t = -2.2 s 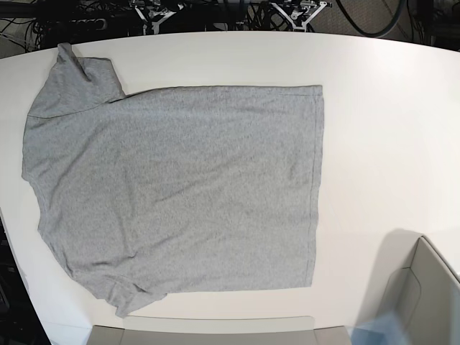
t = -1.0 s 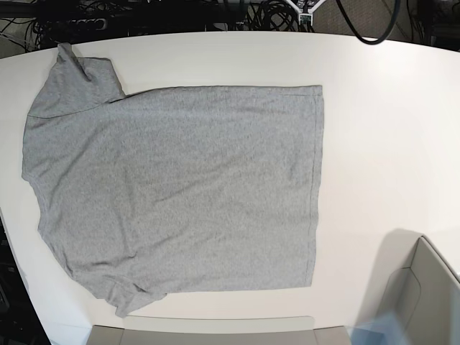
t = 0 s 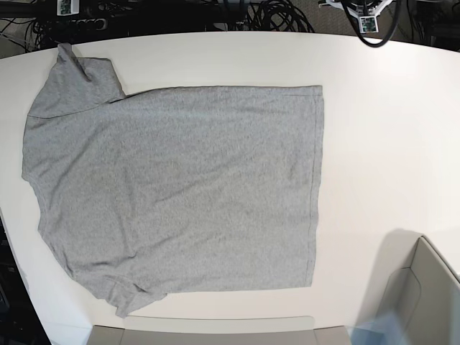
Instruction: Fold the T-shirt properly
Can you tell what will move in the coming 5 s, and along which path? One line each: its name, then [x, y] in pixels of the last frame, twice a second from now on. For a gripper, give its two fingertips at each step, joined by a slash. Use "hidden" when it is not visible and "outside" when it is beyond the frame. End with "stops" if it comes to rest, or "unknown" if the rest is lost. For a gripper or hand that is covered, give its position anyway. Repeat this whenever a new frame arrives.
grey T-shirt: [172, 184] [172, 184] [172, 184] [172, 184] [172, 184] [172, 184] [172, 184] [185, 176] [201, 166] [210, 166] [215, 172]
robot's left gripper: [358, 24]/[358, 24] [368, 74]/[368, 74] [332, 96]/[331, 96] [320, 110]/[320, 109] [323, 111]/[317, 110] [334, 109]/[319, 111] [328, 100]/[315, 103] [299, 95]/[290, 96] [340, 84]/[339, 84] [365, 71]/[363, 71] [359, 102]/[358, 102]
robot's right gripper: [85, 25]/[85, 25] [57, 94]/[56, 94] [58, 103]/[51, 101] [48, 72]/[39, 66] [54, 70]/[47, 64] [64, 83]/[56, 77] [64, 82]/[56, 76] [71, 83]/[66, 80] [75, 72]/[74, 72] [79, 69]/[79, 68] [72, 104]/[71, 104]

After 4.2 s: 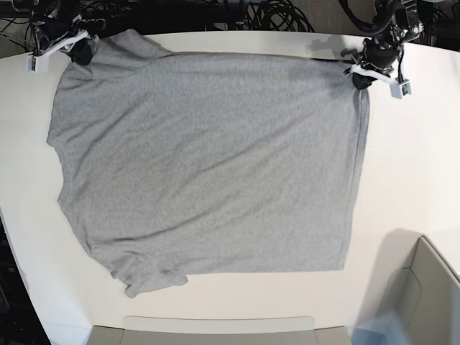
grey T-shirt: [207, 162] [212, 168] [217, 174] [220, 181] [220, 187] [220, 189] [221, 191] [221, 191] [221, 191] [221, 190] [221, 185]
robot's left gripper: [355, 71]/[354, 71] [360, 87]/[359, 88] [363, 111]/[362, 112] [367, 147]/[366, 148] [376, 157]/[375, 158] [381, 158]/[380, 159] [388, 163]/[381, 168] [387, 149]/[379, 152] [385, 140]/[375, 144] [373, 127]/[363, 130] [367, 124]/[366, 125]
robot's right gripper: [83, 63]/[82, 63] [75, 83]/[74, 83] [77, 118]/[76, 118] [105, 159]/[104, 159] [108, 167]/[107, 167] [107, 191]/[106, 191] [124, 191]/[108, 193] [87, 133]/[73, 131] [82, 129]/[70, 124] [83, 128]/[71, 124] [88, 127]/[86, 126]

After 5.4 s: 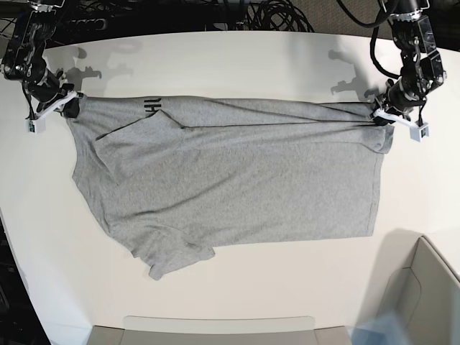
grey T-shirt: [221, 175] [235, 144] [239, 137] [239, 137] [240, 137] [241, 136] [242, 135] stops
robot's left gripper: [377, 108]/[376, 109] [391, 71]/[390, 72] [398, 68]/[389, 71] [422, 89]/[413, 93] [416, 119]/[407, 123] [416, 119]/[407, 123] [416, 120]/[407, 124] [416, 121]/[407, 125] [404, 174]/[394, 177] [401, 189]/[391, 194] [398, 179]/[388, 184]
robot's right gripper: [72, 114]/[70, 114] [90, 79]/[88, 79] [94, 83]/[83, 83] [70, 146]/[55, 146] [118, 193]/[104, 193] [129, 143]/[115, 146] [129, 213]/[115, 213] [141, 211]/[128, 211] [166, 204]/[154, 207] stops

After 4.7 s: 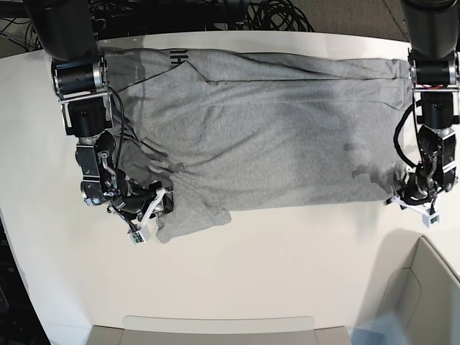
grey T-shirt: [244, 134] [244, 134] [244, 134] [245, 133] [245, 133] [245, 133] [250, 132] [253, 119] [252, 107] [249, 98] [246, 96]
robot's left gripper: [402, 189]/[392, 194] [394, 178]/[385, 183] [381, 183]/[380, 183] [394, 186]/[386, 190] [391, 183]/[381, 188] [382, 189]/[380, 190] [395, 189]/[394, 189] [406, 167]/[404, 167] [403, 138]/[401, 138] [409, 119]/[407, 120] [402, 103]/[400, 104]
robot's right gripper: [166, 203]/[154, 206] [173, 203]/[161, 206] [170, 204]/[169, 204] [172, 204]/[171, 204] [171, 203]/[170, 203] [170, 204]/[169, 204] [160, 211]/[159, 211] [151, 190]/[149, 190] [150, 153]/[149, 154] [135, 136]/[133, 136] [138, 107]/[136, 108]

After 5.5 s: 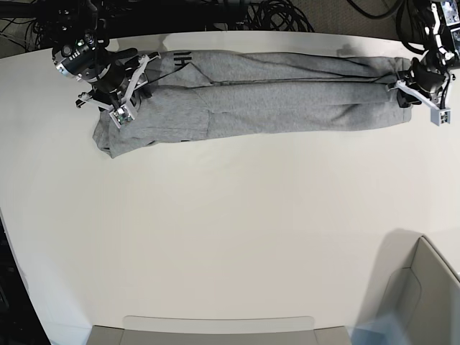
grey T-shirt: [245, 96] [245, 96] [245, 96] [244, 104] [262, 105] [259, 105] [237, 104] [228, 103] stops
robot's left gripper: [405, 98]/[395, 98] [416, 94]/[406, 95] [392, 88]/[383, 88] [384, 109]/[382, 110] [420, 112]/[418, 112] [405, 115]/[403, 115] [320, 106]/[318, 105] [290, 107]/[288, 106] [274, 113]/[270, 112] [312, 114]/[312, 114] [305, 112]/[305, 112]
robot's right gripper: [144, 98]/[129, 105] [140, 99]/[125, 107] [138, 99]/[123, 107] [137, 101]/[122, 108] [139, 102]/[124, 110] [144, 102]/[129, 109] [144, 103]/[129, 110] [146, 102]/[131, 110] [147, 102]/[131, 110] [108, 112]/[95, 114] [133, 99]/[123, 100]

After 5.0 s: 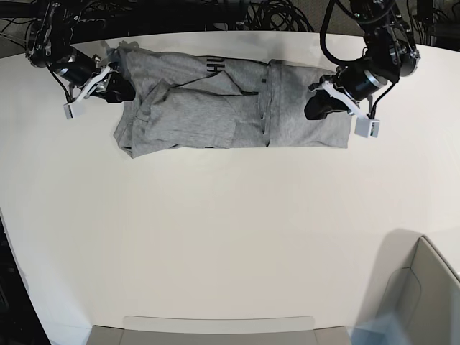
grey T-shirt: [228, 103] [242, 106] [224, 117] [188, 134] [210, 134] [220, 131] [224, 129] [225, 127] [225, 125] [245, 138] [250, 149]
robot's left gripper: [305, 112]/[305, 112] [306, 109]/[306, 109] [309, 109]/[308, 109] [309, 104]/[309, 104] [324, 99]/[323, 99] [345, 100]/[344, 100] [344, 100]/[344, 100] [290, 100]/[289, 100] [239, 80]/[238, 79] [285, 120]/[285, 120] [276, 183]/[276, 183]
robot's right gripper: [133, 99]/[123, 100] [173, 111]/[162, 113] [162, 133]/[159, 134] [100, 161]/[96, 162] [182, 163]/[178, 165] [233, 134]/[230, 136] [271, 123]/[255, 139] [175, 162]/[164, 167] [146, 143]/[146, 143] [207, 104]/[207, 104] [196, 118]/[196, 118]

